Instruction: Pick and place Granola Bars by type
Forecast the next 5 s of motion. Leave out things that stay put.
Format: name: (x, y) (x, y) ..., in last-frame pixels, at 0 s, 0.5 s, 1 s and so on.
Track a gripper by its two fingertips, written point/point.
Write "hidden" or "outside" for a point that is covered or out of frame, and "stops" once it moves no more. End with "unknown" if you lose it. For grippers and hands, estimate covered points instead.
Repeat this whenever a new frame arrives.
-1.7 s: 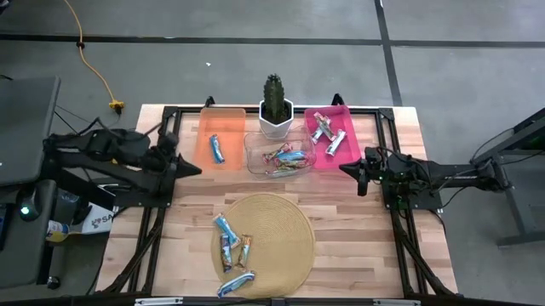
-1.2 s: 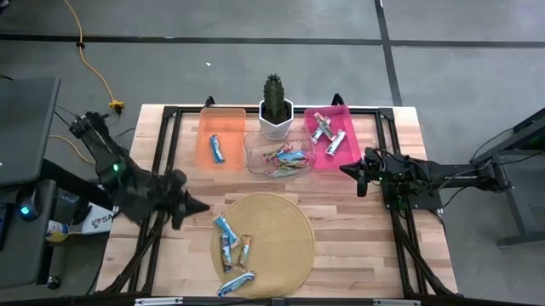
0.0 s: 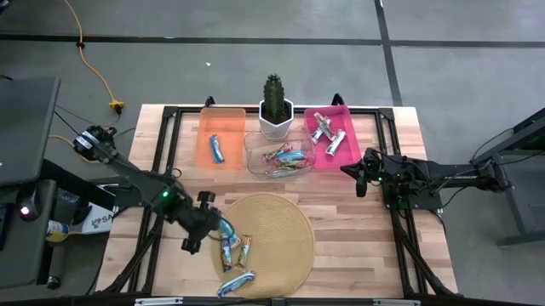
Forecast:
blue granola bar: (227, 230) (227, 230) (227, 230) (227, 230) (227, 230) (227, 230) (227, 231) (228, 231) (231, 230) (258, 208) (297, 177)
robot's left gripper: (215, 227)/(215, 227) (224, 218)/(218, 225) (228, 221)/(218, 229) (226, 221)/(217, 228) (229, 222)/(221, 229) (234, 216)/(225, 223) (234, 219)/(224, 224) (235, 221)/(226, 225) (234, 222)/(229, 223) (251, 204)/(248, 207) (297, 178)/(295, 182)
robot's right gripper: (340, 169)/(340, 169) (340, 169)/(340, 169) (340, 172)/(340, 172) (347, 169)/(347, 169) (348, 168)/(348, 168) (346, 174)/(346, 174) (344, 180)/(344, 180) (344, 182)/(344, 182) (344, 187)/(344, 187) (344, 184)/(344, 184) (344, 182)/(344, 182)

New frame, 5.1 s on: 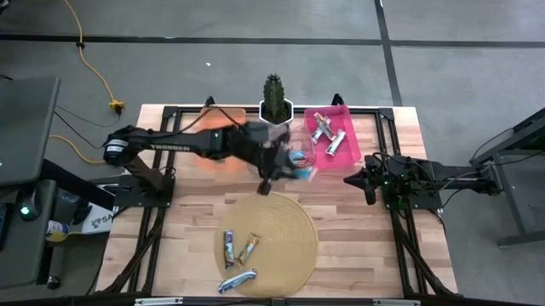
blue granola bar: (302, 173) (304, 145) (305, 118) (316, 114) (327, 110) (338, 106) (336, 117) (333, 128) (332, 130) (329, 136) (325, 144)
robot's left gripper: (302, 173)/(300, 178) (314, 139)/(312, 145) (312, 117)/(311, 123) (316, 87)/(319, 92) (337, 92)/(340, 96) (336, 110)/(339, 112) (334, 124)/(337, 126) (330, 134)/(333, 136) (329, 135)/(332, 137) (328, 136)/(333, 139) (332, 129)/(338, 134)

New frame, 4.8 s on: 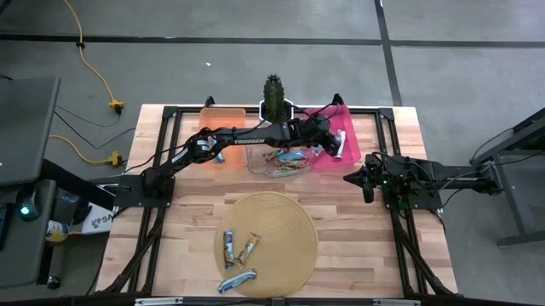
robot's left gripper: (328, 134)/(334, 138) (337, 119)/(343, 126) (332, 110)/(336, 119) (298, 104)/(302, 114) (256, 103)/(261, 113) (229, 121)/(237, 130) (225, 164)/(233, 172) (230, 210)/(238, 217) (245, 230)/(253, 236) (250, 243)/(258, 250) (245, 244)/(252, 250)

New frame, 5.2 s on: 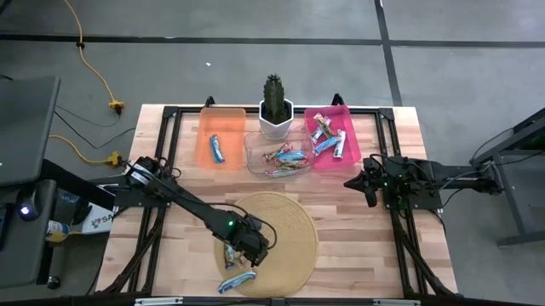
gold and blue granola bar: (248, 249) (247, 249) (246, 250) (257, 244) (276, 233) (295, 223) (316, 204) (338, 171) (350, 130) (352, 126) (348, 137)
robot's left gripper: (245, 244)/(253, 252) (244, 247)/(255, 257) (242, 247)/(249, 253) (245, 245)/(249, 249) (265, 235)/(267, 239) (291, 221)/(293, 225) (315, 204)/(317, 210) (342, 167)/(345, 173) (351, 120)/(353, 123) (352, 122)/(354, 123) (335, 128)/(339, 127)

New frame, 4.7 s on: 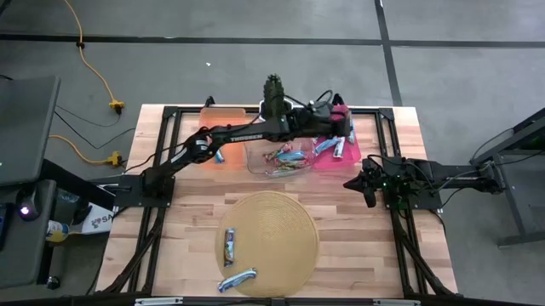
gold and blue granola bar: (350, 130) (346, 141) (343, 152) (341, 158) stops
robot's left gripper: (349, 127)/(352, 127) (336, 127)/(339, 127) (333, 135)/(340, 135) (348, 134)/(355, 135) (338, 130)/(341, 133) (291, 165)/(291, 167) (256, 209)/(257, 212) (232, 255)/(233, 258) (239, 288)/(239, 290) (240, 281)/(243, 297) (242, 278)/(246, 294)

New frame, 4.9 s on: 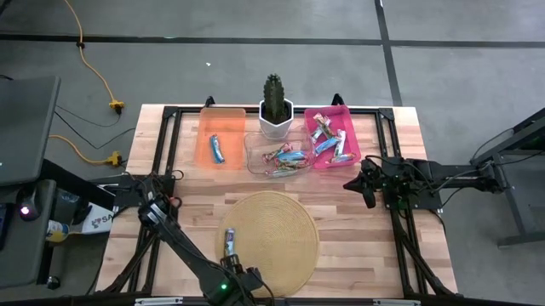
blue granola bar: hidden hidden hidden hidden hidden hidden (290, 196) hidden hidden (219, 125) (219, 139)
robot's left gripper: (241, 278)/(245, 294) (244, 272)/(250, 287) (244, 274)/(249, 289) (245, 279)/(247, 288) (244, 283)/(245, 286) (259, 276)/(259, 279) (293, 223)/(294, 226) (281, 144)/(284, 146) (244, 101)/(247, 102) (225, 103)/(227, 103) (222, 135)/(224, 135)

